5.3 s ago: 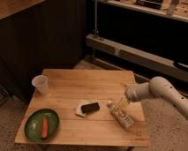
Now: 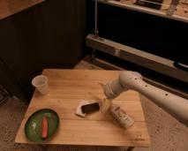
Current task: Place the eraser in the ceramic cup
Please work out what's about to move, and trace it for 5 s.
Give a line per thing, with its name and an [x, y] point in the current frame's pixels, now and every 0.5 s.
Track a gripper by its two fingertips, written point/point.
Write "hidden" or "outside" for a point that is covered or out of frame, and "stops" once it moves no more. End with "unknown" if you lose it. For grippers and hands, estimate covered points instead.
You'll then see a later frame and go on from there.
robot's right gripper: [99, 108]/[96, 85] [98, 109]/[94, 86] [98, 110]/[94, 87] [98, 110]/[93, 88] [96, 108]/[93, 91] [96, 107]/[93, 92] [95, 105]/[93, 95] [96, 108]/[93, 91] [96, 110]/[93, 92] [96, 112]/[92, 94] [95, 113]/[90, 96]

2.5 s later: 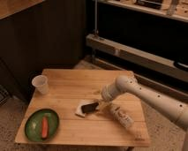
black rectangular eraser: [90, 108] [90, 108] [90, 108] [90, 108] [90, 108] [90, 108] [89, 103] [88, 98] [86, 92] [85, 87] [83, 82]
robot's right gripper: [96, 107]/[93, 92] [95, 105]/[93, 95] [96, 108]/[93, 91] [96, 110]/[93, 92] [96, 112]/[92, 94] [95, 113]/[90, 96] [95, 110]/[92, 98] [93, 104]/[92, 101] [93, 98]/[92, 97] [90, 89]/[90, 88] [87, 80]/[87, 79]

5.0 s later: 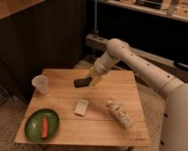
black rectangular eraser: [83, 82] [81, 80] [80, 78] [75, 74] [71, 70] [66, 66] [61, 64] [56, 63] [51, 63] [47, 65] [45, 69]
robot's right gripper: [87, 80]/[87, 79] [87, 76]/[86, 75] [85, 76]/[84, 75] [82, 74]/[81, 73] [76, 68]/[76, 67] [72, 65]/[72, 64] [66, 65]/[66, 64] [63, 64]/[63, 63] [58, 62]/[58, 61] [53, 64]/[53, 63] [52, 68]/[51, 67]

